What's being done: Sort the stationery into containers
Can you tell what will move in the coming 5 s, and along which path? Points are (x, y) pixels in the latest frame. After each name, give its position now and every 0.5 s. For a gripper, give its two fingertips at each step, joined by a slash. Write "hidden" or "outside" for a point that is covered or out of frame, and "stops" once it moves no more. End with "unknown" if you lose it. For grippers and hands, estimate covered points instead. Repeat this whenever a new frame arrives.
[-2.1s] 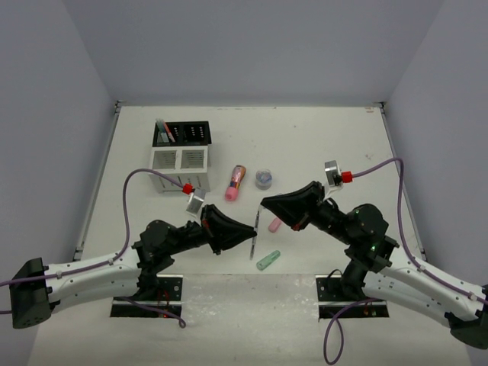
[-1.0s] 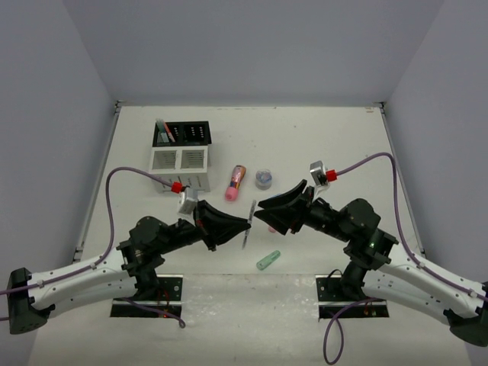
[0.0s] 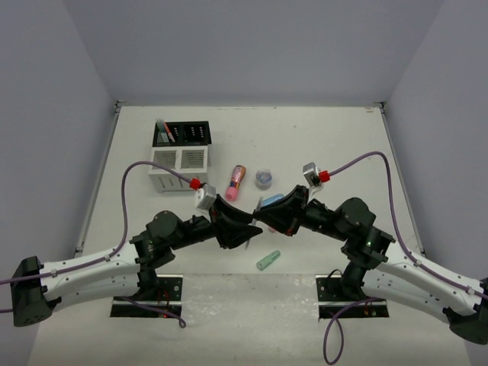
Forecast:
thin clear pen: (254, 223) (255, 224) (256, 225) (257, 226) (255, 224) (248, 221) (244, 217) (250, 210) (233, 171) hidden hidden
robot's left gripper: (259, 218)/(262, 228) (261, 225)/(261, 225) (265, 231)/(265, 231) (264, 231)/(264, 232) (263, 229)/(264, 230) (255, 221)/(256, 221) (248, 220)/(248, 221) (259, 217)/(260, 217) (252, 200)/(252, 201) (167, 98)/(168, 98) (152, 110)/(153, 109)
robot's right gripper: (253, 212)/(254, 211) (252, 219)/(259, 202) (261, 202)/(270, 183) (256, 201)/(262, 191) (256, 201)/(256, 201) (249, 200)/(249, 199) (241, 201)/(241, 200) (246, 211)/(257, 193) (291, 207)/(306, 187) (284, 214)/(302, 198) (291, 222)/(305, 203)

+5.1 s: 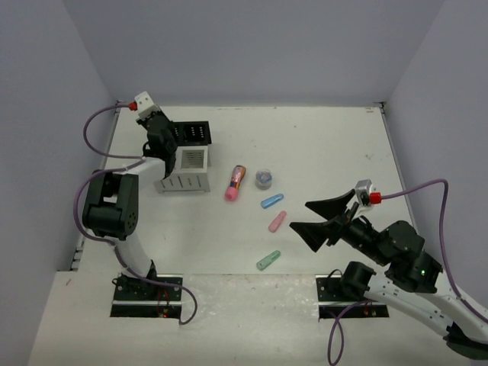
small pink correction tape: (278, 221) (278, 221) (278, 221) (278, 221) (278, 221) (278, 221) hidden hidden (252, 200) (251, 200) hidden
robot's left gripper: (152, 110)/(153, 109) (151, 121)/(165, 113) (133, 109)/(154, 91) (126, 155)/(153, 146) (148, 183)/(174, 179) (152, 181)/(178, 180) (154, 182)/(179, 181) (178, 181)/(197, 184) (232, 191)/(242, 196) (256, 193)/(257, 193) (217, 135)/(219, 134)
robot's right gripper: (291, 222)/(305, 203) (286, 221)/(302, 202) (269, 212)/(289, 197) (277, 191)/(302, 194) (282, 205)/(302, 216) (268, 209)/(285, 218) (271, 224)/(277, 228) (263, 219)/(270, 221) (248, 212)/(255, 209) (247, 212)/(254, 209) (253, 218)/(277, 208)

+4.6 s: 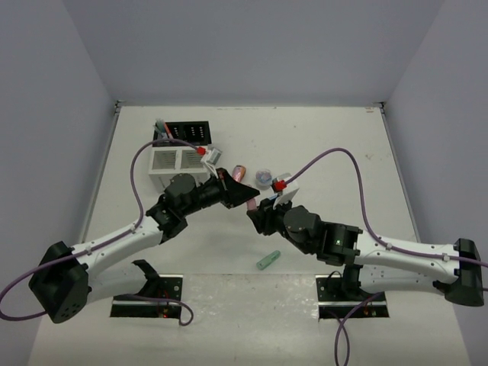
small green correction tape: (268, 260) (268, 260) (268, 260) (268, 260) (268, 260) (268, 260) (263, 259) hidden (256, 212) (247, 207) (226, 159)
robot's left gripper: (256, 189)/(258, 190) (187, 111)/(189, 110) (179, 114)/(186, 112) (171, 120)/(195, 111) (140, 144)/(169, 136) (148, 171)/(176, 168) (154, 178)/(182, 177) (196, 186)/(214, 189) (239, 206)/(249, 211) (254, 210)/(257, 211) (231, 153)/(233, 153)
robot's right gripper: (248, 212)/(256, 207) (261, 220)/(284, 212) (275, 224)/(296, 218) (267, 228)/(291, 222) (267, 239)/(285, 248) (263, 253)/(277, 262) (258, 260)/(261, 262) (253, 232)/(258, 232) (255, 223)/(260, 221) (248, 224)/(253, 221) (246, 227)/(272, 218)

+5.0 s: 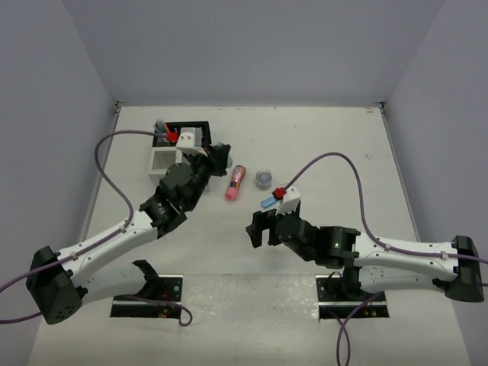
small green correction tape: (225, 156) hidden (194, 139) stops
small blue correction tape: (272, 201) (272, 201) (272, 201) (272, 201) hidden (272, 201) (273, 203) hidden hidden hidden (188, 136)
robot's left gripper: (226, 145)/(228, 145) (187, 108)/(189, 107) (179, 118)/(198, 114) (154, 124)/(178, 115) (143, 164)/(170, 162) (154, 178)/(181, 178) (159, 181)/(184, 180) (199, 195)/(215, 194) (226, 201)/(235, 203) (230, 199)/(231, 199) (180, 131)/(182, 130)
robot's right gripper: (248, 227)/(273, 218) (266, 233)/(289, 225) (262, 235)/(287, 227) (260, 190)/(283, 200) (262, 199)/(279, 208) (267, 195)/(280, 203) (273, 203)/(276, 205) (248, 218)/(253, 217) (231, 215)/(235, 212) (229, 210)/(234, 207) (238, 215)/(265, 203)

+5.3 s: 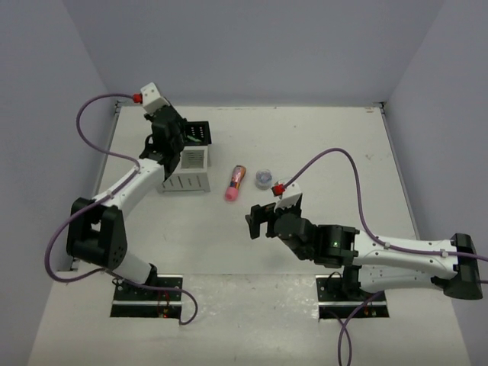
clear jar of paper clips: (263, 179) (263, 179) (263, 179) (263, 179) (263, 179) (261, 180) hidden hidden hidden (166, 163) (166, 163)
robot's left gripper: (168, 108)/(170, 107) (176, 120)/(187, 115) (185, 121)/(211, 112) (256, 149)/(279, 158) (258, 172)/(274, 183) (258, 176)/(269, 183) (212, 135)/(227, 138) (145, 162)/(159, 158) (155, 156)/(168, 152) (154, 162)/(174, 156) (146, 145)/(173, 137)
robot's right gripper: (247, 215)/(275, 205) (253, 219)/(280, 210) (254, 217)/(281, 211) (301, 214)/(329, 223) (302, 220)/(331, 227) (299, 220)/(327, 227) (295, 220)/(323, 225) (291, 218)/(319, 222) (289, 221)/(317, 223) (287, 221)/(315, 223) (273, 216)/(301, 216)

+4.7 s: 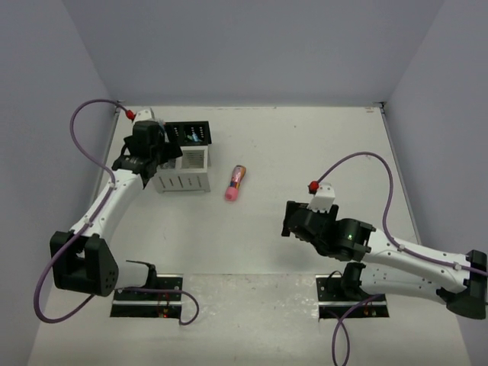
pink-capped tube of markers: (236, 183) (236, 183) (236, 183) (236, 183) (236, 183) (237, 184) (241, 187) (241, 189) (245, 199) (249, 181) (249, 181)
robot's left gripper: (150, 156)/(176, 148) (136, 149)/(165, 145) (135, 183)/(164, 182) (145, 181)/(173, 183) (147, 181)/(175, 183) (147, 181)/(175, 183) (146, 180)/(174, 183) (145, 181)/(173, 183) (159, 180)/(185, 185) (207, 202)/(220, 208) (233, 196)/(245, 206)
robot's right gripper: (285, 221)/(313, 223) (258, 199)/(286, 200) (243, 189)/(266, 177) (232, 160)/(257, 150) (233, 164)/(255, 168) (237, 176)/(249, 180) (237, 185)/(254, 189) (237, 188)/(248, 191) (240, 195)/(251, 199) (244, 177)/(254, 183) (244, 177)/(254, 184)

